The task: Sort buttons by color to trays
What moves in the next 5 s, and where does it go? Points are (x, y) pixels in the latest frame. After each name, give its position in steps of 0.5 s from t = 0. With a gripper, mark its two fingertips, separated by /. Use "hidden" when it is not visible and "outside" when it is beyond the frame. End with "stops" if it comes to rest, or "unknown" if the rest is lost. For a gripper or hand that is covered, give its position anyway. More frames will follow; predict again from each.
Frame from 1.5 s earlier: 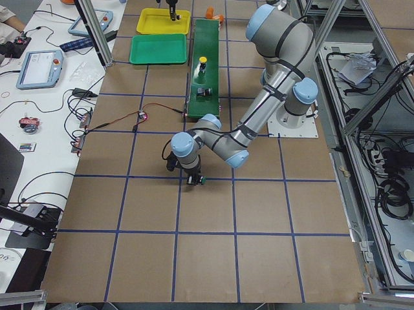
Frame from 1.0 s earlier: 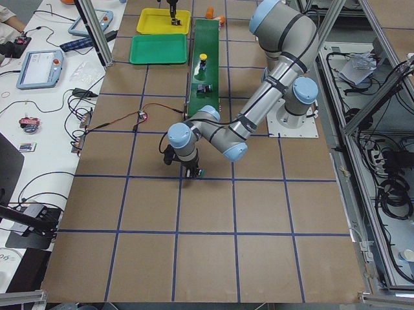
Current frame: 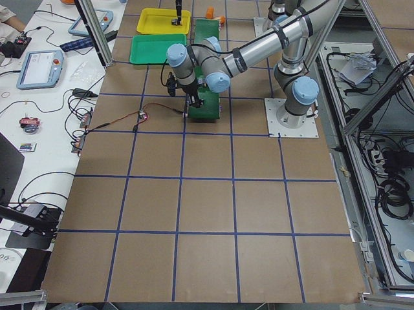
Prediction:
green push button: (197, 103) (198, 101) (199, 100) (200, 98) (200, 95) (200, 92) (200, 90) (200, 87) (200, 84) (200, 81) (201, 78)
green push button: (204, 82) (204, 79) (204, 77) (205, 74) (205, 71) (205, 69) (205, 67) (206, 64) (206, 61) (206, 58) (206, 56)
yellow push button: hidden hidden hidden (203, 48) (204, 46) (201, 42) hidden hidden hidden (169, 24) (169, 24)
robot's left gripper: (198, 108)/(197, 101) (201, 108)/(200, 101) (199, 107)/(197, 95) (192, 88)/(191, 73) (193, 68)/(194, 54) (195, 58)/(195, 44) stops
robot's right gripper: (179, 21)/(179, 12) (191, 28)/(193, 19) (199, 39)/(201, 30) (202, 46)/(204, 37) (203, 50)/(205, 41) (200, 44)/(201, 40) (190, 31)/(191, 27) (173, 17)/(173, 13) (167, 17)/(168, 13) (171, 17)/(172, 7) (180, 16)/(181, 7)

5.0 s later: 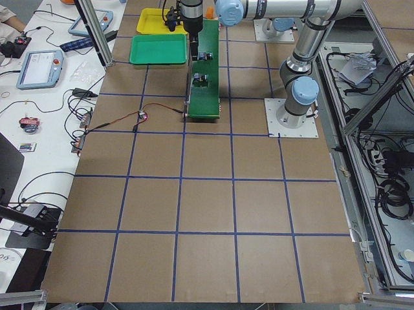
green push button: (201, 78) (201, 75) (201, 72) (201, 70) (201, 68) (201, 65) (201, 63) (201, 61) (201, 58) (201, 56) (202, 53)
green push button: (206, 56) (206, 54) (206, 52) (206, 49) (206, 47) (206, 45) (203, 40) (188, 35) (175, 39) (170, 48) (170, 48)
robot's right gripper: (180, 16)/(180, 6) (193, 26)/(193, 16) (202, 38)/(202, 28) (204, 44)/(204, 34) (204, 49)/(204, 40) (204, 51)/(204, 43) (202, 46)/(202, 42) (185, 36)/(185, 32) (169, 42)/(169, 38) (169, 44)/(170, 36) (185, 35)/(187, 26)

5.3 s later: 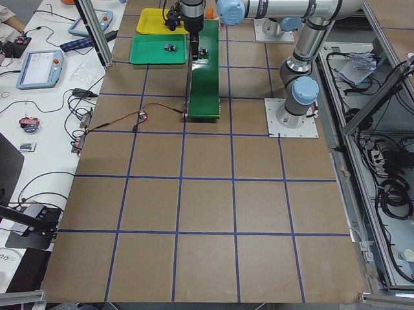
green push button: (202, 52) (200, 49) (199, 46) (197, 43) (181, 38) (164, 32) (165, 36) (165, 40) stops
robot's left gripper: (195, 60)/(195, 47) (194, 65)/(193, 51) (194, 69)/(191, 55) (188, 71)/(187, 58) (187, 66)/(185, 53) (186, 63)/(184, 50) (186, 61)/(184, 48) (187, 61)/(185, 47) (186, 62)/(184, 48) (186, 61)/(184, 47) (186, 58)/(183, 44)
robot's right gripper: (197, 38)/(199, 29) (202, 50)/(204, 40) (203, 53)/(205, 44) (197, 46)/(199, 42) (175, 32)/(176, 28) (166, 37)/(167, 33) (166, 37)/(168, 29) (175, 22)/(177, 12) outside outside outside

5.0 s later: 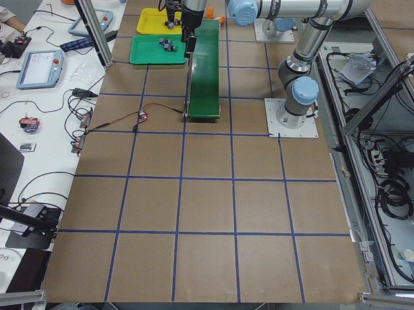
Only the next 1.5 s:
robot's left gripper: (186, 58)/(183, 44) (191, 59)/(187, 45) (189, 65)/(185, 50) (189, 72)/(185, 57)

